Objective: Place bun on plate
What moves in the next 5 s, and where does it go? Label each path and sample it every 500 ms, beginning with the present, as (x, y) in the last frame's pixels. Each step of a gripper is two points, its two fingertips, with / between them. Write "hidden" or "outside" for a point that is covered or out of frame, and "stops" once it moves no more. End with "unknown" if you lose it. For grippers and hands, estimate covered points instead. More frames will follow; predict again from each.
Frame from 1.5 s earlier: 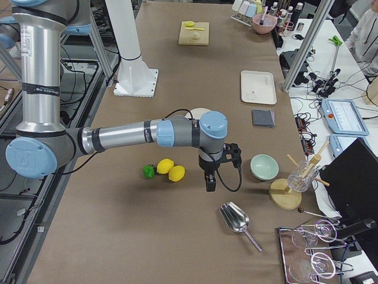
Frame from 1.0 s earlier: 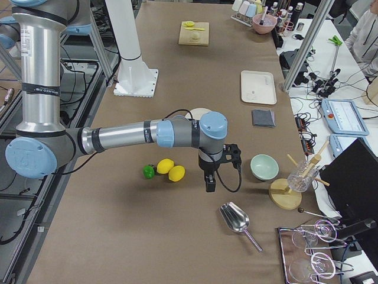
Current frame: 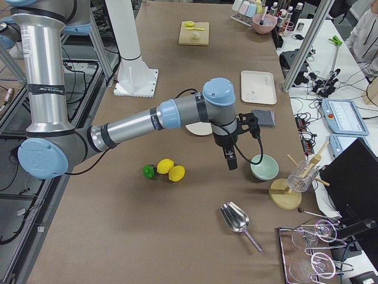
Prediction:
round cream plate: (201, 121) (201, 121) (201, 121) (201, 121) (201, 121) (202, 121) (201, 117) (200, 108) (200, 94) (200, 80) (200, 72)
robot's right gripper: (227, 149)/(232, 168) (225, 150)/(231, 169) (220, 131)/(223, 150) (210, 122)/(210, 138) (203, 124)/(202, 137) (200, 129)/(199, 138) (199, 133)/(198, 133) (202, 117)/(202, 118) (204, 93)/(204, 94) (197, 82)/(196, 82) (196, 80)/(196, 81)

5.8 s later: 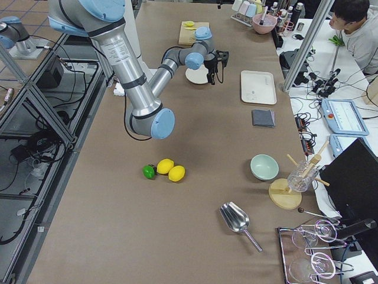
small pale bun: (196, 35) (196, 35) (196, 35) (196, 35) (196, 35) (196, 35) (199, 34) (204, 48) (204, 59) (202, 69) (201, 75)
robot's left gripper: (221, 6)/(219, 10) (209, 18)/(208, 21) (203, 29)/(201, 33) (199, 35)/(197, 39) (198, 37)/(196, 40) (198, 38)/(197, 38) (202, 37)/(202, 38) (208, 52)/(208, 52) (207, 71)/(207, 72) (205, 76)/(205, 77) (205, 72)/(205, 74)
robot's right gripper: (217, 74)/(214, 85) (232, 91)/(232, 105) (228, 122)/(230, 139) (221, 138)/(224, 156) (221, 138)/(224, 156) (221, 138)/(225, 156) (221, 138)/(224, 156) (219, 141)/(222, 160) (213, 148)/(214, 167) (208, 153)/(209, 172) (207, 154)/(207, 173)

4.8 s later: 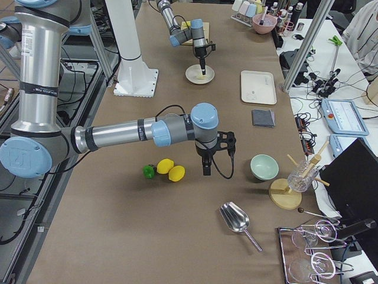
robot's left gripper: (205, 74)/(205, 76) (209, 66)/(209, 68) (220, 38)/(220, 43) (230, 7)/(229, 13) outside outside outside outside stops
robot's right gripper: (207, 154)/(208, 173) (204, 157)/(204, 176) (196, 166)/(194, 186) (192, 173)/(189, 193) stops

